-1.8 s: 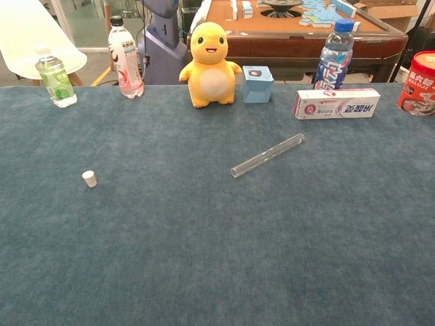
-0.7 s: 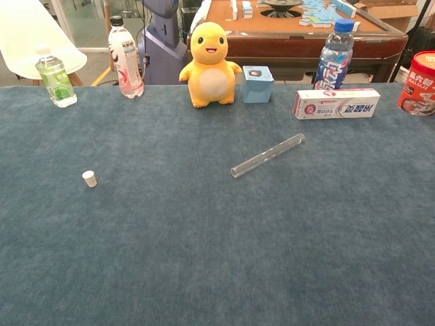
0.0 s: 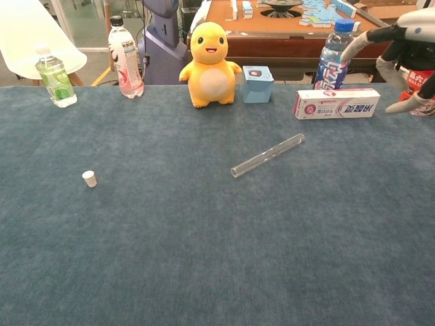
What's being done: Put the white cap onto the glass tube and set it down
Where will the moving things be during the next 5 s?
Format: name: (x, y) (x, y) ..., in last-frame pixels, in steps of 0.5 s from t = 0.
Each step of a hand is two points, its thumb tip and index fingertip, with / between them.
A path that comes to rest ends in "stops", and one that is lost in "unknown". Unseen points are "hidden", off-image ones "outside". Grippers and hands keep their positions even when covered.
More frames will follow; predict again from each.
clear glass test tube: (268, 156) (268, 156) (268, 156) (268, 156) (268, 156) (268, 156) (271, 158) (270, 147) (293, 116) (343, 91) (367, 92)
left robot hand: outside outside outside outside outside outside outside outside outside (34, 122)/(70, 96) (63, 145)/(90, 121)
right robot hand: (387, 110)/(342, 60) (321, 114)/(300, 97) (293, 139)/(277, 125) (278, 155)/(264, 144) (272, 158)/(258, 149) (270, 162)/(258, 153) (269, 164)/(262, 156) (268, 152)/(263, 143) (291, 121)/(286, 110) (342, 96)/(336, 84) (365, 97)/(359, 84)

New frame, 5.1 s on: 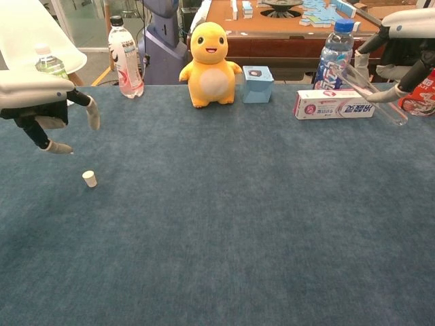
clear glass test tube: (370, 94) (377, 101) (380, 106) (382, 107) (384, 107) (383, 108) (340, 108) (269, 106) (214, 107) (181, 111) (165, 112)
small white cap: (90, 179) (90, 179) (90, 179) (90, 179) (90, 179) (91, 178) (76, 145) (60, 95) (59, 61) (78, 46) (97, 51)
left robot hand: (71, 150)/(95, 128) (79, 173)/(99, 152) (82, 181)/(97, 164) (85, 181)/(95, 168) (86, 182)/(94, 172) (88, 182)/(95, 172) (74, 149)/(79, 139) (56, 98)/(62, 86) (54, 65)/(61, 51) (74, 51)/(81, 37) (92, 55)/(99, 43)
right robot hand: (368, 98)/(362, 86) (375, 106)/(370, 94) (379, 111)/(373, 101) (381, 113)/(375, 102) (382, 113)/(377, 102) (383, 115)/(377, 102) (339, 113)/(336, 101) (268, 112)/(267, 101) (212, 114)/(212, 103) (179, 116)/(181, 106) (162, 118)/(164, 107)

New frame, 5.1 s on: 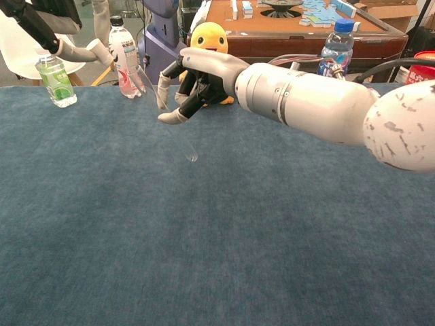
clear glass test tube: (162, 113) (157, 114) (155, 116) (158, 121) (163, 124) (171, 125) (199, 127) (247, 138) (244, 150) (236, 156) (232, 160)
small white cap: (100, 52) (117, 60) (124, 65) (126, 74) (127, 82) (133, 92) (158, 112) (202, 136) (197, 153) (189, 166) (188, 176)
left robot hand: (96, 56)/(103, 46) (113, 64)/(121, 51) (121, 69)/(129, 61) (123, 79)/(131, 70) (125, 87)/(132, 75) (117, 91)/(138, 59) (88, 95)/(132, 33) (49, 103)/(90, 38) (39, 112)/(78, 47) (40, 119)/(78, 56) (38, 121)/(76, 59)
right robot hand: (160, 118)/(162, 107) (154, 119)/(156, 108) (151, 120)/(153, 109) (153, 124)/(153, 112) (157, 127)/(156, 114) (168, 128)/(164, 116) (197, 133)/(192, 122) (241, 144)/(235, 133) (236, 156)/(232, 146) (228, 163)/(224, 154) (224, 162)/(217, 152)

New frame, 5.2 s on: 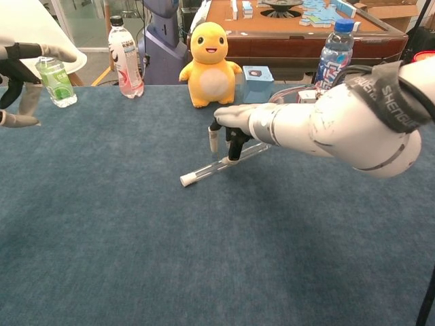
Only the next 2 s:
left robot hand: (37, 122)/(75, 59) (18, 108)/(52, 46) outside outside outside
right robot hand: (223, 161)/(214, 151) (292, 109)/(281, 95) (371, 75)/(356, 56) outside outside

